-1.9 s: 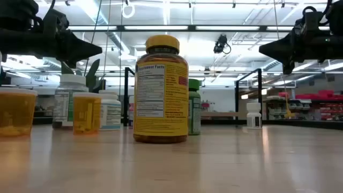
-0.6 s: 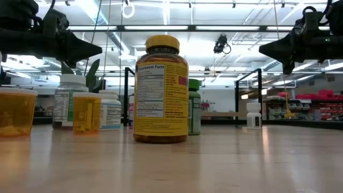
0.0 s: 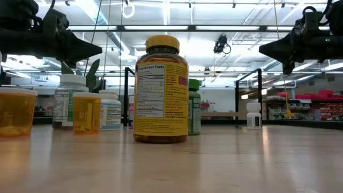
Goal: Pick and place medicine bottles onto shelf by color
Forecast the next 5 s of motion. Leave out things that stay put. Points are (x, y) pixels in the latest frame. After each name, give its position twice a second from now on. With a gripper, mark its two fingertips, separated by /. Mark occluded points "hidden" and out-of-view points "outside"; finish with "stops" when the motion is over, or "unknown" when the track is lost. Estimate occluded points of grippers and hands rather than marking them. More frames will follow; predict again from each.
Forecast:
robot's left gripper: (102, 52)/(102, 51) (102, 52)/(102, 51) (102, 52)/(102, 51) (102, 52)/(102, 51) (103, 45)/(102, 45) (114, 49)/(114, 49) (127, 54)/(128, 50) (137, 57)/(137, 54) (144, 72)/(143, 70) (147, 74)/(145, 71) (145, 81)/(142, 79)

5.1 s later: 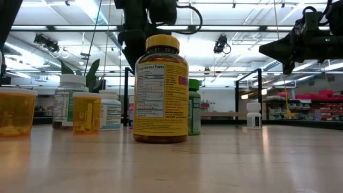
robot's left gripper: (145, 85)/(141, 83) (141, 100)/(136, 100) (136, 109)/(130, 110) (136, 113)/(132, 113) (135, 113)/(132, 114) (140, 108)/(137, 108) (148, 92)/(147, 91) (154, 81)/(155, 80) (156, 79)/(157, 79) (160, 79)/(161, 80) (163, 83)/(163, 83)

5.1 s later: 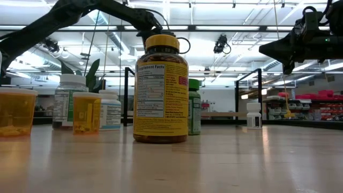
robot's left gripper: (159, 85)/(160, 85) (153, 89)/(155, 89) (152, 97)/(152, 97) (151, 98)/(151, 98) (150, 99)/(149, 100) (149, 100)/(148, 101) (150, 100)/(149, 101) (153, 98)/(152, 99) (166, 85)/(167, 85) (167, 55)/(167, 52) (162, 43)/(160, 36)

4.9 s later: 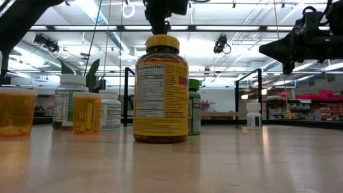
white bottle with blue-striped label: (108, 110) (108, 110) (108, 110) (108, 110) (108, 110) (108, 110) (109, 110) (111, 110) (118, 107) hidden hidden
robot's left gripper: (163, 49)/(161, 42) (161, 28)/(158, 22) (138, 56)/(134, 53) (113, 80)/(109, 78) (114, 90)/(110, 88) (110, 108)/(107, 106) (105, 120)/(103, 121) (105, 120)/(104, 121) (112, 116)/(111, 116) (132, 109)/(134, 109) (147, 94)/(152, 94)

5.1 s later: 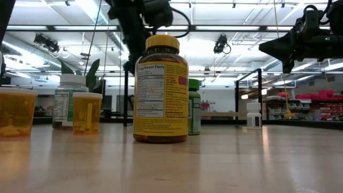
robot's left gripper: (151, 90)/(157, 89) (161, 88)/(167, 88) (156, 92)/(161, 92) (157, 95)/(158, 96) (150, 96)/(149, 97) (151, 100)/(150, 100) (150, 99)/(147, 101) (147, 98)/(144, 100) (155, 90)/(154, 91) (165, 89)/(164, 90) (166, 87)/(166, 90)

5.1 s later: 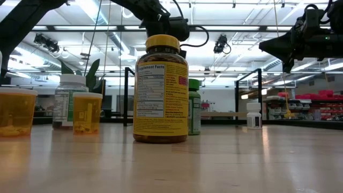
robot's left gripper: (165, 87)/(165, 90) (159, 88)/(159, 90) (155, 87)/(155, 90) (158, 81)/(158, 84) (173, 47)/(174, 47) (166, 52)/(166, 52) (148, 35)/(148, 35) (135, 23)/(135, 23) (121, 32)/(121, 32) (110, 32)/(110, 32) (104, 31)/(104, 31)

